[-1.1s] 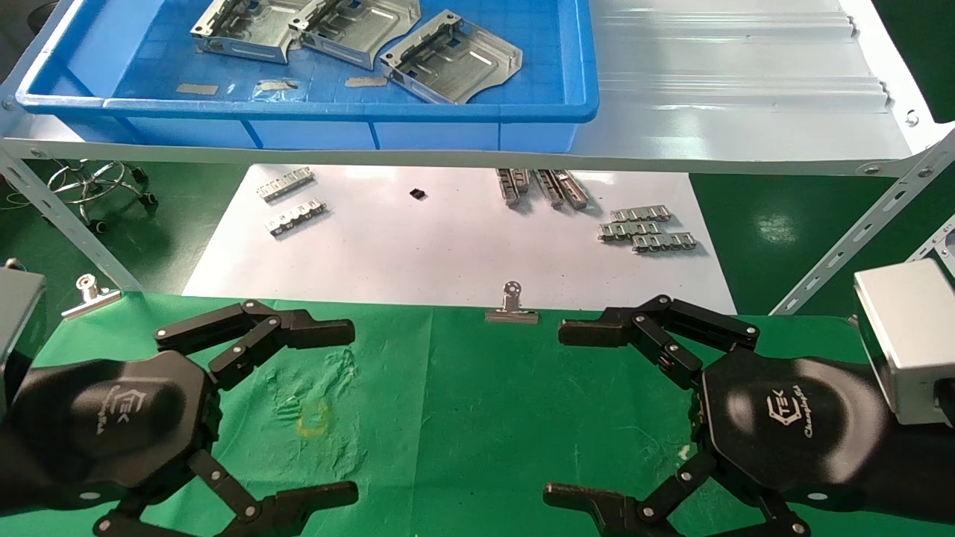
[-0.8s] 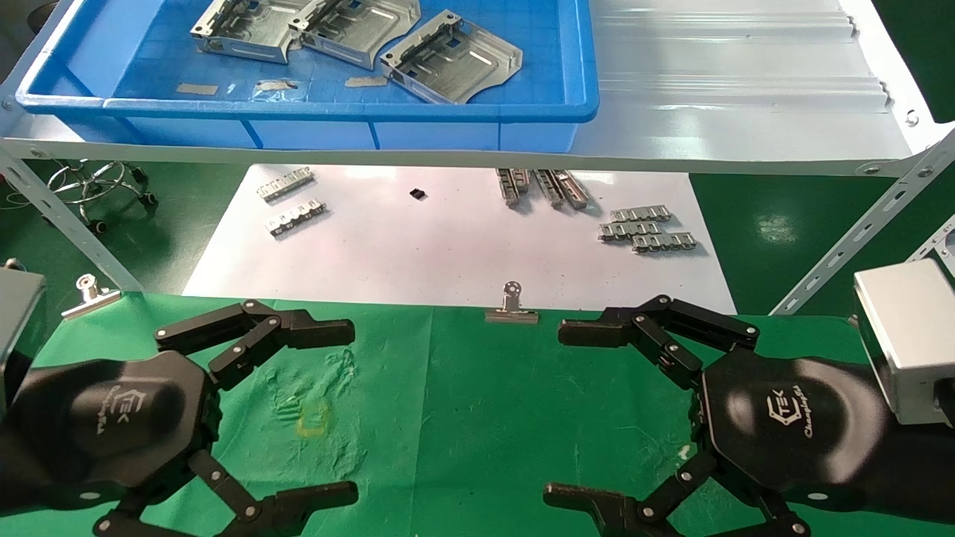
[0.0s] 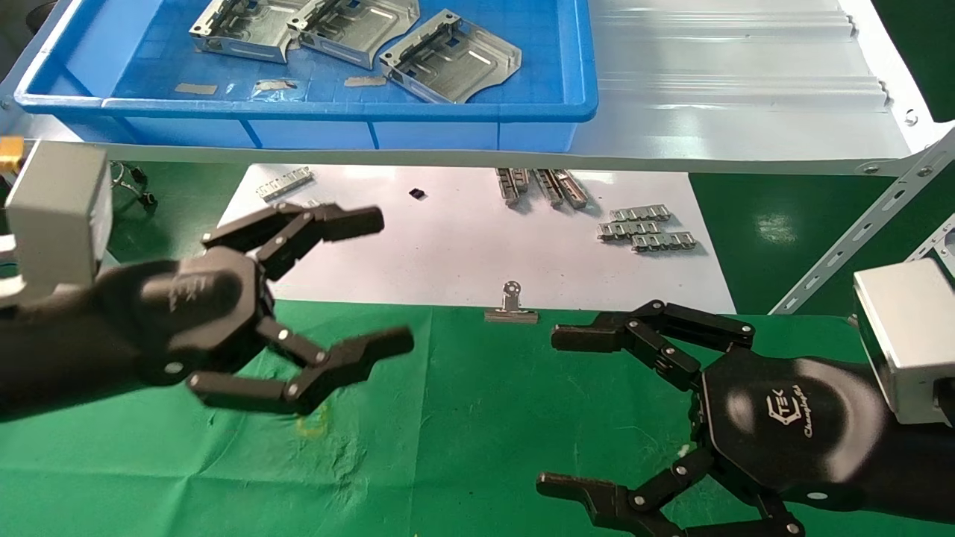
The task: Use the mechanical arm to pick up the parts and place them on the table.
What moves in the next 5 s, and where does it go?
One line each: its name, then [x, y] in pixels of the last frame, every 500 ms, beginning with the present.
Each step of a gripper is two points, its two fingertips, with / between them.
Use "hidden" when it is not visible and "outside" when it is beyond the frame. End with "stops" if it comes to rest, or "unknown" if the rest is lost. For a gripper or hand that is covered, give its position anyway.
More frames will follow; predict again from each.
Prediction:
silver metal bracket: [452, 58] [452, 58] [452, 58] [452, 58] [447, 57] [436, 54] [419, 22] [379, 95] [336, 279] [309, 404] [309, 413]
robot's left gripper: [422, 327]/[396, 230] [457, 126]/[413, 70] [477, 69]/[432, 18] [473, 63]/[428, 15] [458, 58]/[419, 20] [441, 45]/[420, 26] outside outside [353, 237]/[351, 223] [334, 362]/[333, 351] [333, 385]/[333, 375]
robot's right gripper: [633, 460]/[627, 339] [618, 437]/[616, 353] [608, 408]/[607, 376] [606, 395]/[606, 388] stops

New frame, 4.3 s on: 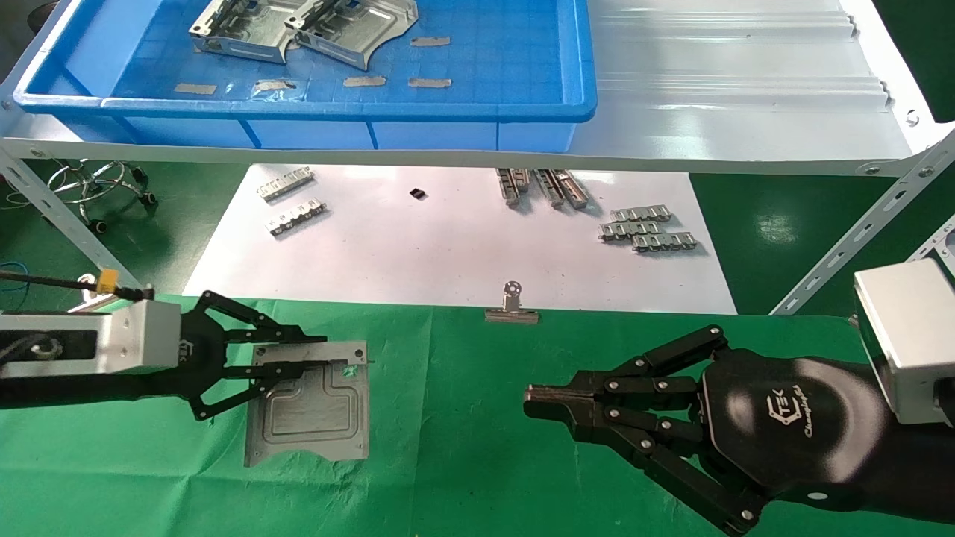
silver metal bracket: [309, 400] [309, 410] [309, 419] stops
robot's left gripper: [339, 335]/[338, 324] [333, 380]/[333, 370] [337, 385]/[337, 377] [336, 387]/[336, 380] [331, 387]/[331, 376] [330, 398]/[329, 362] [343, 398]/[335, 332] [356, 392]/[342, 311] [365, 405]/[351, 309] [372, 467]/[366, 339] [373, 495]/[370, 354]
robot's right gripper: [606, 394]/[606, 388] [606, 394]/[606, 388] [606, 394]/[606, 388] [606, 394]/[606, 388] [606, 394]/[606, 388] [606, 394]/[606, 388] [606, 396]/[606, 387] [609, 411]/[608, 373] [622, 443]/[618, 349] [634, 461]/[628, 338] [637, 464]/[630, 336]

